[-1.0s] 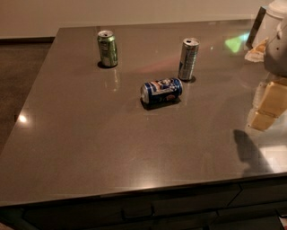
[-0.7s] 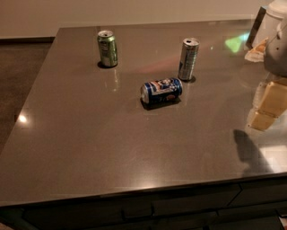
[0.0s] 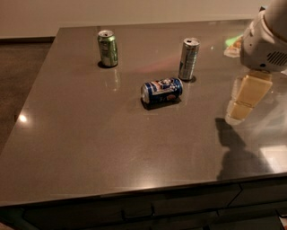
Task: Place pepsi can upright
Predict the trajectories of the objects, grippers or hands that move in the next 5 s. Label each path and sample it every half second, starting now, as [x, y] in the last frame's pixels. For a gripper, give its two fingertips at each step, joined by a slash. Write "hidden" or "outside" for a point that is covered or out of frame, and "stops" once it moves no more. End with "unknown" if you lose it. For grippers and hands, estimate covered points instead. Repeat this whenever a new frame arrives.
blue Pepsi can: [161, 91] [161, 91] [161, 91] [161, 91] [161, 91] [161, 91] [161, 91] [162, 89] [162, 83] [159, 72] [156, 63]
robot gripper: [232, 121]/[227, 53] [211, 110]/[205, 52] [199, 104]/[192, 55] [191, 102]/[182, 58] [184, 104]/[174, 61] [178, 106]/[165, 66] [172, 107]/[160, 73] [169, 100]/[161, 77] [170, 92]/[160, 71] [170, 81]/[155, 60] [169, 70]/[151, 50]

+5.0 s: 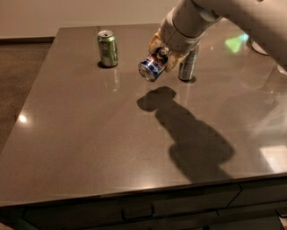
blue Pepsi can: [156, 63] [155, 60] [155, 59] [153, 56] [151, 53] [145, 54] [141, 58] [138, 62] [137, 66] [138, 72] [139, 77]
robot gripper: [169, 70]/[151, 50] [168, 65]/[149, 47] [168, 64]/[148, 47] [165, 58]/[143, 47] [161, 50]/[139, 50] [153, 47]/[131, 52] [148, 51]/[128, 57] [146, 56]/[126, 63] [146, 61]/[126, 69] [148, 65]/[127, 73] [150, 71]/[129, 78]

